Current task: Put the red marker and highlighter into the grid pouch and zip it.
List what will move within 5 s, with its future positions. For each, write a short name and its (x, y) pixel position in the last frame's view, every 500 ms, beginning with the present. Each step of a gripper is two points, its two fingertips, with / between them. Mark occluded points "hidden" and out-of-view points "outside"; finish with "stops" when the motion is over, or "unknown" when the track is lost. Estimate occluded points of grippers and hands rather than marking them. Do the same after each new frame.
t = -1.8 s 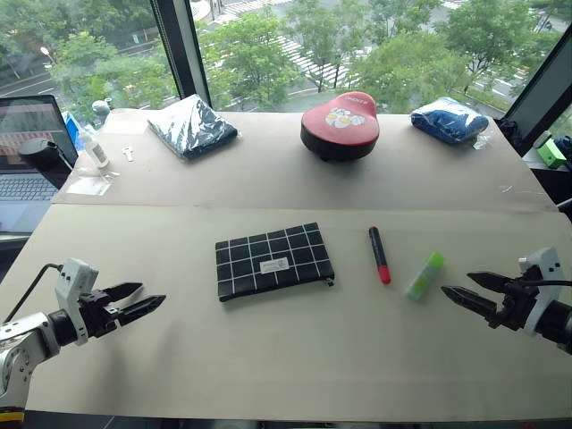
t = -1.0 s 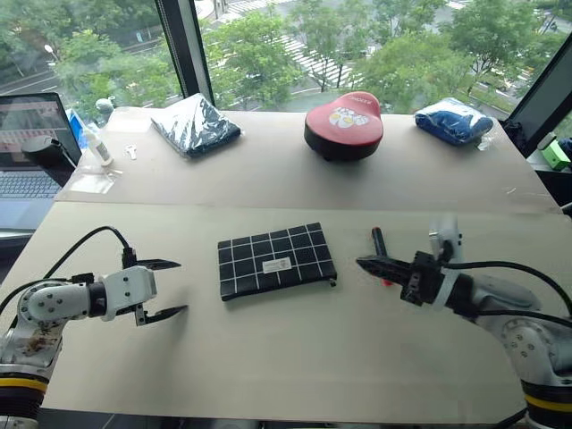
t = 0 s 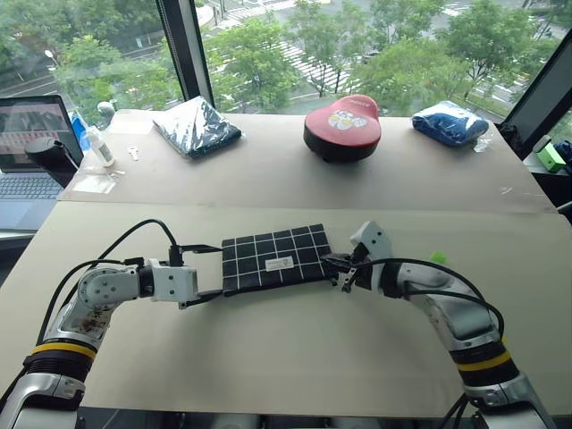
black grid pouch: (278, 260) (276, 262) (279, 257) (278, 256) (278, 256) (279, 255) (278, 240) (276, 224) (274, 216) stops
left gripper: (223, 249)/(224, 291) (222, 252)/(223, 293) (235, 251)/(233, 290) (236, 243)/(233, 281) (234, 240)/(230, 272) (236, 255)/(234, 267) (239, 255)/(238, 259) (244, 249)/(243, 253) (247, 241)/(247, 247) (249, 235)/(249, 241) (252, 236)/(252, 241)
right gripper: (322, 256)/(320, 259) (322, 265)/(320, 267) (322, 267)/(320, 270) (320, 267)/(318, 271) (319, 268)/(317, 271) (320, 269)/(318, 272) (338, 234)/(329, 239) (345, 219)/(331, 231) (339, 221)/(324, 236) (336, 210)/(320, 223) (332, 207)/(316, 218)

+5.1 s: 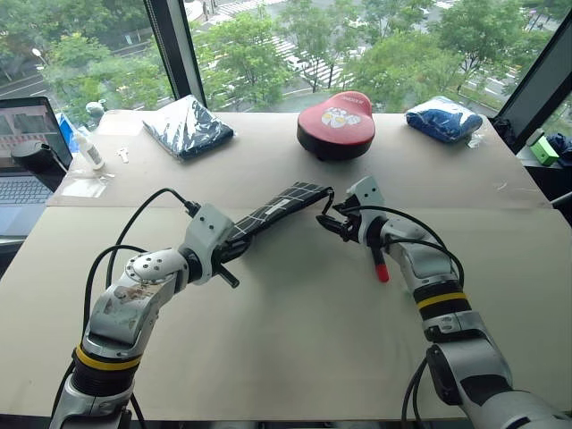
black grid pouch: (274, 214) (277, 214) (280, 219) (281, 220) (282, 220) (277, 221) (278, 220) (280, 217) (282, 216) (281, 223) (284, 226)
left gripper: (252, 236)/(252, 241) (254, 237)/(254, 243) (255, 239)/(255, 244) (256, 240)/(256, 246) (259, 243)/(259, 249) (260, 245)/(260, 251) (261, 246)/(261, 252) (262, 247)/(262, 253) stops
right gripper: (332, 206)/(316, 217) (326, 211)/(315, 216) (319, 223)/(315, 227) (309, 228)/(306, 232) (293, 235)/(290, 238) (281, 240)/(278, 244) (278, 239)/(276, 244) (279, 232)/(277, 236) (290, 231)/(288, 235) (284, 239)/(282, 242) (282, 243)/(280, 247)

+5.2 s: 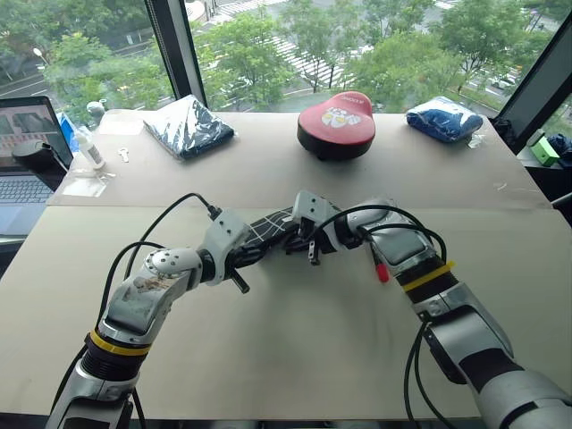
green highlighter: hidden hidden (425, 275) (425, 275) (425, 275) (425, 275) (425, 275) (426, 275) (429, 263) (427, 216) (357, 218)
right gripper: (287, 243)/(284, 248) (280, 245)/(277, 249) (265, 255)/(264, 259) (304, 216)/(292, 240) (411, 216)/(386, 231) (444, 237)/(417, 241) (450, 262)/(425, 257) (434, 273)/(410, 271) (434, 267)/(417, 264) (434, 223)/(421, 224) (361, 209)/(358, 225)

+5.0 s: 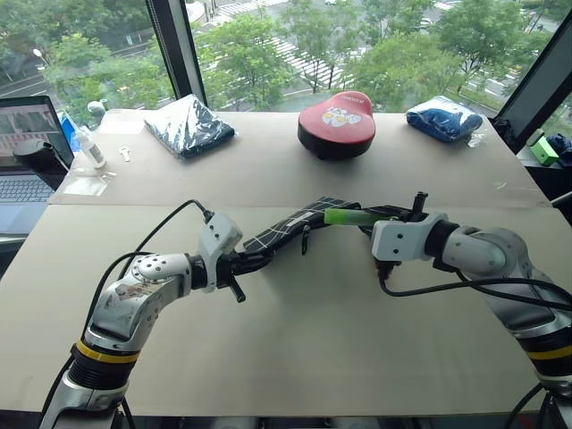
black grid pouch: (297, 226) (293, 226) (290, 225) (288, 224) (286, 228) (283, 229) (286, 232) (286, 233) (285, 233) (284, 236) (286, 238)
green highlighter: (357, 218) (369, 220) (368, 215) (365, 211) (350, 219) (344, 217) (345, 221) (329, 227) (319, 231) (314, 235) hidden
left gripper: (273, 254)/(273, 259) (273, 254)/(273, 259) (274, 255)/(274, 260) (274, 256)/(274, 261) (274, 260)/(274, 265) (275, 264)/(275, 270) (276, 265)/(276, 271) (274, 267)/(274, 272) (274, 266)/(274, 272) (274, 268)/(274, 273) (276, 271)/(276, 277)
right gripper: (361, 209)/(358, 225) (374, 210)/(371, 227) (376, 209)/(371, 224) (375, 209)/(369, 221) (359, 217)/(353, 228) (355, 214)/(347, 227) (357, 218)/(349, 231) (332, 218)/(331, 233) (326, 220)/(324, 235) (319, 226)/(316, 240) (312, 232)/(310, 246)

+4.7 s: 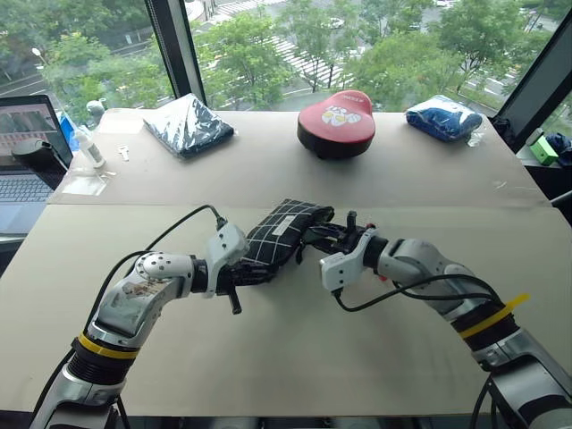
black grid pouch: (283, 236) (288, 240) (290, 243) (290, 244) (295, 241) (305, 240) (317, 243) (315, 248) stops
red and black marker: (380, 255) (380, 255) (380, 255) (380, 255) (380, 255) (380, 255) (387, 253) (388, 254) (409, 201) (385, 231) (365, 251)
right gripper: (310, 228)/(308, 241) (314, 235)/(312, 248) (316, 239)/(312, 252) (318, 230)/(313, 254) (360, 229)/(353, 260) (390, 233)/(373, 256) (393, 242)/(371, 257) (389, 245)/(376, 253) (409, 196)/(403, 205) (385, 225)/(382, 238) (381, 244)/(380, 255)

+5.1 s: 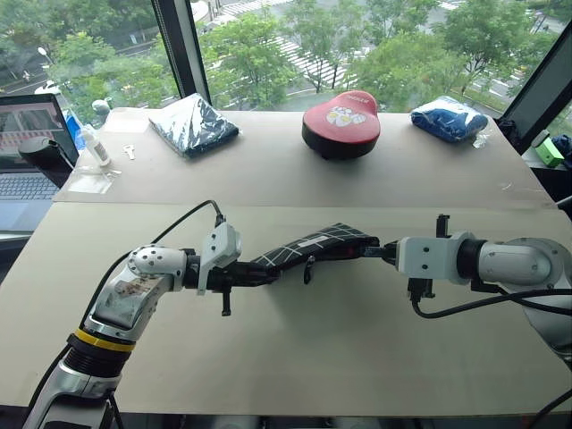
black grid pouch: (313, 249) (310, 251) (301, 250) (302, 247) (307, 246) (309, 248) (309, 249) (308, 248) (310, 248) (310, 248) (317, 250)
red and black marker: (362, 253) (347, 253) hidden hidden hidden hidden hidden hidden hidden hidden hidden
right gripper: (382, 246)/(381, 256) (347, 244)/(345, 258) (328, 243)/(326, 258) (358, 212)/(351, 232) (339, 265)/(330, 280) (315, 270)/(306, 285) (321, 275)/(312, 290) (318, 280)/(309, 294) (307, 273)/(299, 287) (310, 267)/(307, 274) (368, 256)/(365, 260)

